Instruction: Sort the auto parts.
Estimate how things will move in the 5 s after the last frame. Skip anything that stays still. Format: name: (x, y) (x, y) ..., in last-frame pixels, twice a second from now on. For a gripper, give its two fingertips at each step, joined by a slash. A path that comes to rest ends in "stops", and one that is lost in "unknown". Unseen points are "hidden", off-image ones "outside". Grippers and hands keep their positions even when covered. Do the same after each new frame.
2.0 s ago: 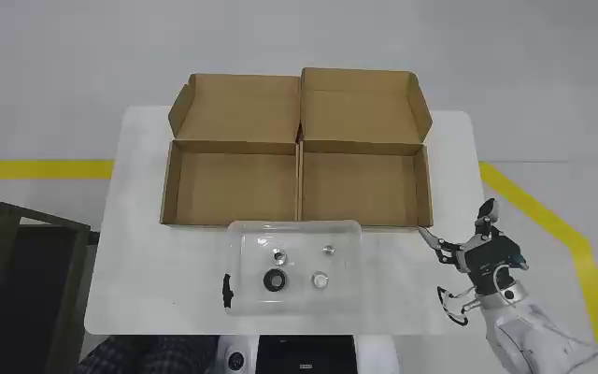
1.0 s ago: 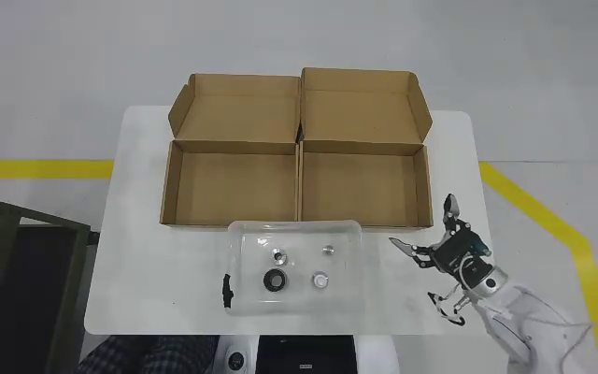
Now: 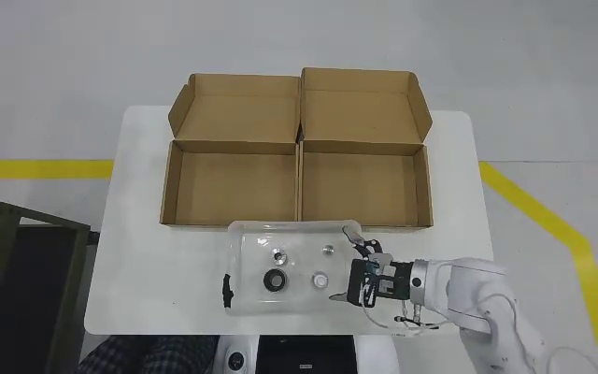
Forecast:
white plastic bottle: (320, 280) (320, 280) (320, 280) (320, 280) (320, 280) (320, 277) (320, 258) (339, 217) (356, 205) (373, 192) (363, 183)
robot's right gripper: (331, 301)/(341, 231) (320, 308)/(326, 239) (317, 301)/(321, 247) (318, 299)/(318, 259) (315, 294)/(314, 265) (313, 287)/(313, 267) (311, 269)/(314, 246) (331, 225)/(338, 204) (375, 194)/(381, 178) (372, 194)/(379, 178) (348, 187)/(359, 172)

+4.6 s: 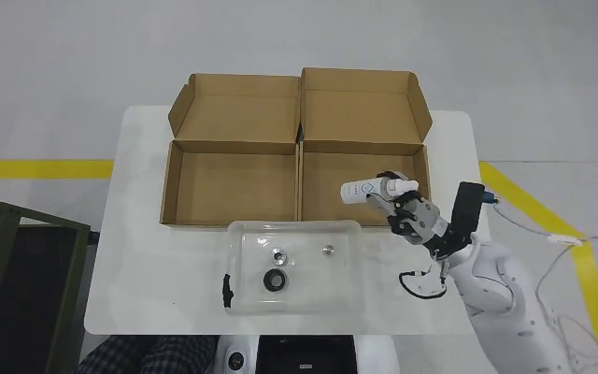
white plastic bottle: (377, 190) (360, 181) (344, 173) (327, 165) (324, 163) stops
robot's right gripper: (369, 194)/(377, 177) (342, 185)/(354, 170) (325, 169)/(338, 155) (317, 166)/(329, 154) (314, 163)/(325, 152) (305, 173)/(335, 143) (300, 205)/(338, 154) (300, 266)/(330, 206) (301, 293)/(325, 231) (308, 290)/(329, 232) (311, 274)/(326, 232)

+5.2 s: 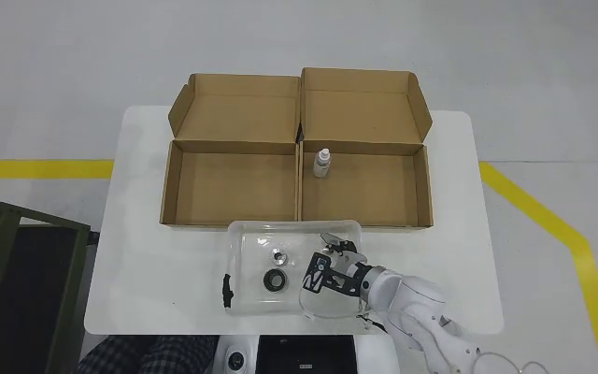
small yellowish oil bottle: (328, 251) (329, 252) (331, 288) hidden hidden hidden (333, 293) (332, 293) (331, 293) stops
robot's right gripper: (313, 268)/(326, 233) (316, 261)/(325, 238) (315, 250)/(315, 250) (301, 270)/(303, 263) (321, 275)/(322, 270) (324, 273)/(324, 273) (329, 283)/(329, 282) (327, 288)/(327, 288) (324, 300)/(326, 282) (331, 305)/(332, 281) (333, 305)/(334, 280)

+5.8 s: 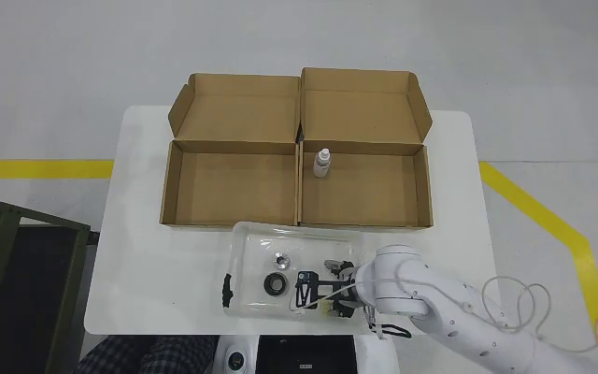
robot's right gripper: (331, 320)/(332, 264) (329, 320)/(331, 259) (327, 312)/(334, 251) (330, 314)/(340, 253) (329, 315)/(338, 255) (329, 314)/(339, 255) (327, 302)/(342, 245) (331, 308)/(342, 250) (327, 299)/(342, 243) (328, 306)/(338, 248) (326, 302)/(333, 255)

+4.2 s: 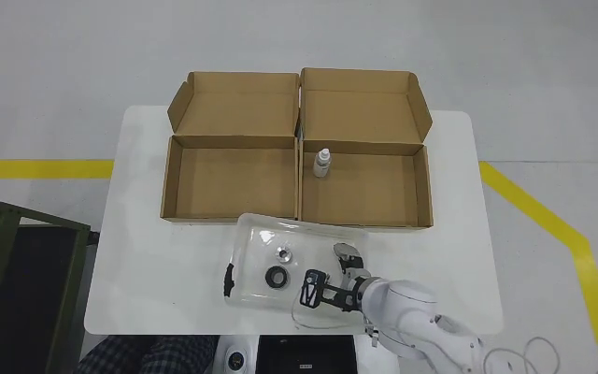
small yellowish oil bottle: (330, 290) (329, 290) (329, 287) (329, 281) (327, 279) (323, 275) (328, 262) (352, 241) (371, 226) (356, 209) (348, 193)
robot's right gripper: (329, 304)/(342, 246) (325, 308)/(333, 249) (326, 295)/(330, 264) (326, 292)/(329, 272) (323, 286)/(325, 277) (312, 285)/(314, 274) (314, 270)/(317, 258) (342, 251)/(345, 239) (359, 237)/(362, 225) (341, 211)/(347, 202) (332, 192)/(338, 185)

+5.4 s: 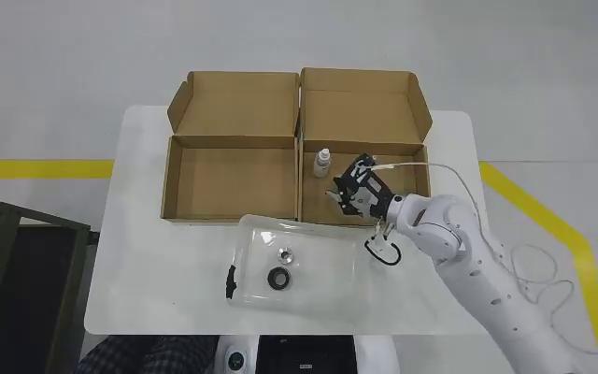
robot's right gripper: (326, 192)/(331, 185) (328, 192)/(338, 183) (315, 214)/(347, 172) (299, 266)/(322, 201) (283, 276)/(304, 212) (283, 277)/(303, 212) (279, 288)/(291, 222) (285, 289)/(293, 236) (294, 274)/(300, 237) (289, 268)/(295, 234) (280, 266)/(285, 235)

